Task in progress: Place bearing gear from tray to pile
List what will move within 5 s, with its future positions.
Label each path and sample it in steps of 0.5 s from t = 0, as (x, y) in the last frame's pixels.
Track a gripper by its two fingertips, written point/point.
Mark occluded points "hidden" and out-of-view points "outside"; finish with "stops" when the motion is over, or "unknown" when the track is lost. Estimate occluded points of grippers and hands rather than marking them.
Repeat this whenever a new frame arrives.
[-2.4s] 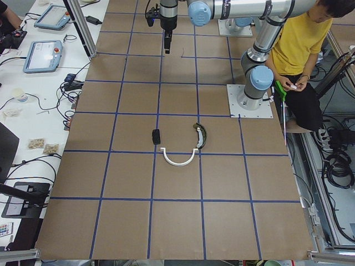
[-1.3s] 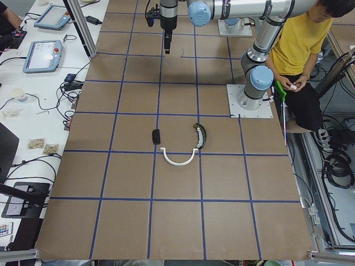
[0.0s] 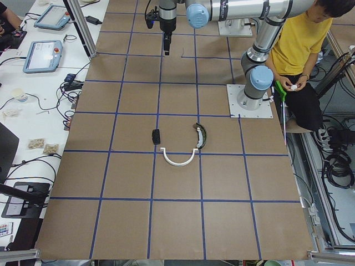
robot's left gripper: (167, 56)/(169, 45) (167, 55)/(168, 44) (166, 55)/(168, 44) (165, 57)/(165, 45) (164, 59)/(164, 47) (166, 55)/(167, 44) (166, 54)/(168, 44) (167, 55)/(168, 45) (166, 55)/(167, 44) (163, 57)/(164, 46) (164, 64)/(165, 53)
robot's right gripper: outside outside outside outside outside outside outside (159, 17)/(159, 15) (165, 51)/(165, 49) (171, 58)/(171, 56) (158, 32)/(157, 25)

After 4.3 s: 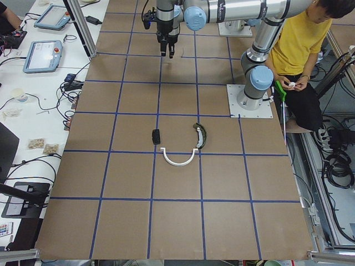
small black bearing gear: (170, 57) (170, 58) (169, 58) (169, 58) (169, 58) (169, 58) (168, 58) (166, 59) (164, 59) (150, 76) (154, 99)
robot's left gripper: (164, 56)/(166, 46) (164, 62)/(165, 51) (163, 60)/(165, 50) (162, 58)/(165, 48) (163, 62)/(166, 53) (165, 64)/(168, 55) (167, 64)/(169, 56) (168, 63)/(170, 59) (166, 61)/(166, 59) (149, 74)/(150, 72) (152, 106)/(152, 104)
robot's right gripper: (170, 58)/(170, 56) (162, 47)/(162, 40) (156, 7)/outside outside outside outside outside outside outside outside (162, 11)/(162, 9)

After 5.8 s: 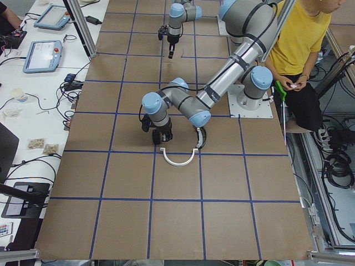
small black bearing gear: (170, 57) (171, 62) hidden hidden hidden hidden (171, 64) (171, 64) (171, 64) (169, 66) (162, 72)
robot's left gripper: (171, 140)/(171, 138) (171, 141)/(171, 139) (172, 140)/(173, 130) (172, 139)/(174, 125) (167, 131)/(170, 118) (152, 91)/(156, 80) (155, 69)/(158, 59) (163, 63)/(166, 54) (168, 67)/(171, 59) (170, 68)/(171, 62) (170, 67)/(171, 65)
robot's right gripper: (171, 61)/(171, 59) (168, 57)/(168, 53) (165, 14)/(163, 7) outside outside outside outside outside outside outside outside

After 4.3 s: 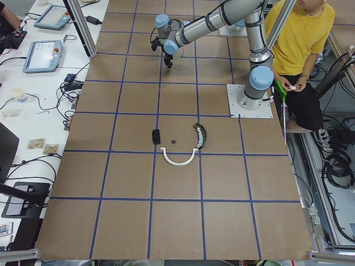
small black bearing gear: (171, 64) (164, 70) (158, 76) (155, 90) (160, 120) (165, 128) (171, 134) (174, 137) stops
robot's left gripper: (169, 68)/(171, 61) (170, 68)/(171, 64) (165, 68)/(166, 66) (153, 89)/(153, 86) (160, 122)/(161, 118) (172, 136)/(172, 132) (174, 139)/(174, 135) (174, 140)/(174, 133) (168, 138)/(169, 124) (150, 105)/(154, 92) (155, 67)/(158, 56)

